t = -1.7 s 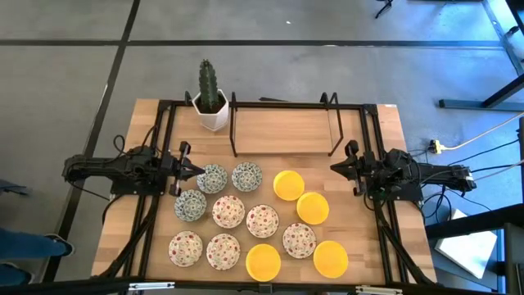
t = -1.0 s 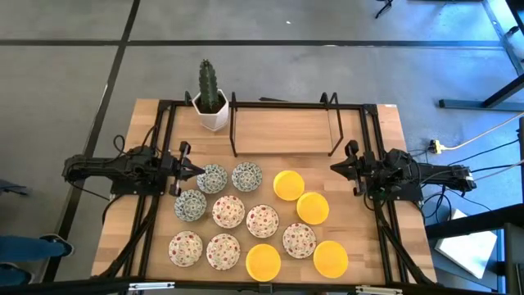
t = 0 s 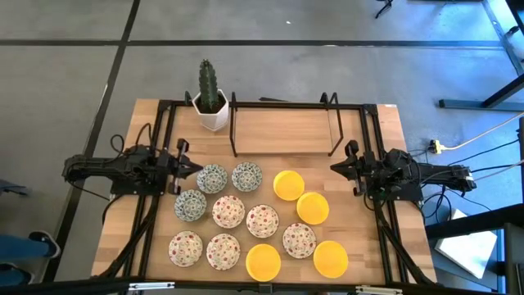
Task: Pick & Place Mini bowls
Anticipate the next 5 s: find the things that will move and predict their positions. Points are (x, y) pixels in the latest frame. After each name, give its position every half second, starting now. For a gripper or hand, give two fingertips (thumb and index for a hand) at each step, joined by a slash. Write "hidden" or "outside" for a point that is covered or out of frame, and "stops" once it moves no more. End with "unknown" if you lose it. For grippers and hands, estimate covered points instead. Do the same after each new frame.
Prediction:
robot's left gripper: (203, 168)/(203, 168) (203, 157)/(203, 157) (202, 155)/(202, 156) (207, 155)/(207, 155) stops
robot's right gripper: (330, 169)/(330, 168) (330, 169)/(330, 168) (328, 172)/(328, 171) (330, 174)/(329, 173) (327, 186)/(326, 185) (292, 199)/(291, 196) (274, 216)/(269, 203) (262, 211)/(260, 198) (264, 210)/(262, 200) (262, 207)/(262, 205) (255, 202)/(255, 202)

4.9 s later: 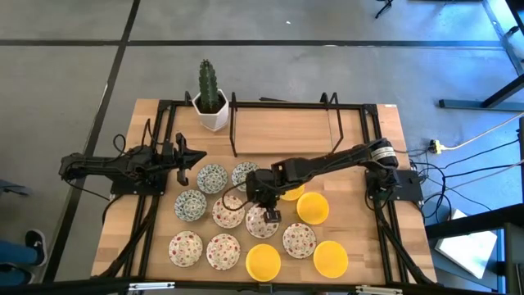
red floral mini bowl: (262, 221) (272, 184) (285, 144) (294, 119) (298, 114) (302, 112) (306, 119) (307, 120) stops
robot's left gripper: (207, 153)/(207, 154) (207, 157)/(207, 157) (207, 155)/(207, 155) (199, 137)/(199, 137) stops
robot's right gripper: (257, 205)/(257, 204) (269, 163)/(269, 162) (297, 140)/(297, 139) (296, 90)/(296, 90) (304, 92)/(304, 92) (306, 103)/(306, 103) (309, 110)/(310, 109) (312, 107)/(313, 106) (314, 109)/(316, 107) (315, 109)/(318, 105) (295, 84)/(296, 78)

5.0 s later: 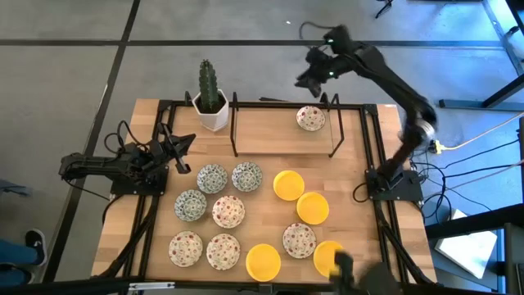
robot's left gripper: (196, 135)/(196, 135) (196, 134)/(196, 134) (196, 134)/(196, 134) (197, 140)/(198, 140) (199, 138)/(199, 138) (202, 137)/(202, 137) (196, 132)/(196, 132) (196, 129)/(196, 129) (200, 128)/(200, 128) (204, 134)/(204, 134) (205, 148)/(206, 150)
robot's right gripper: (295, 84)/(296, 78) (347, 129)/(347, 129) (334, 150)/(334, 150) (326, 154)/(326, 153) (328, 143)/(328, 143) (318, 139)/(318, 139) (324, 143)/(324, 143) (339, 153)/(339, 153) (341, 155)/(341, 155) (339, 151)/(339, 151) (336, 159)/(336, 159)

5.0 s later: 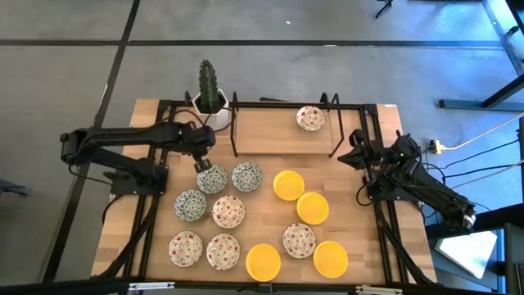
blue patterned mini bowl: (212, 179) (212, 179) (212, 179) (212, 179) (210, 176) (207, 170) (210, 157) (212, 162) (234, 133) (256, 103) (269, 100)
robot's left gripper: (205, 148)/(206, 150) (209, 154)/(211, 164) (207, 158)/(210, 169) (206, 160)/(208, 171) (208, 162)/(208, 167) (207, 156)/(207, 156) (208, 141)/(208, 142) (208, 145)/(208, 146) (210, 131)/(210, 131) (239, 83)/(239, 84) (268, 82)/(268, 82)

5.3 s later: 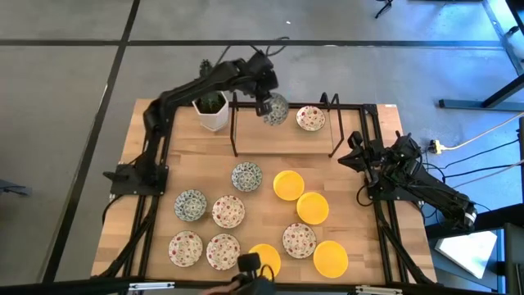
blue patterned mini bowl: (273, 109) (264, 118) (261, 123) stops
human hand: (229, 293)/(239, 282) (219, 293)/(229, 286) (219, 293)/(228, 288) (220, 293)/(229, 287) (221, 293)/(230, 285) (222, 292)/(231, 283) (226, 291)/(234, 278) (231, 289)/(237, 272) outside outside outside
robot's left gripper: (270, 96)/(270, 96) (262, 106)/(262, 106) (259, 110)/(259, 110) (257, 115)/(257, 115) (256, 115)/(256, 115) (256, 115)/(256, 117) (255, 111)/(255, 116) (261, 103)/(261, 112) (251, 96)/(251, 101) (210, 109)/(210, 109) (206, 127)/(206, 127)

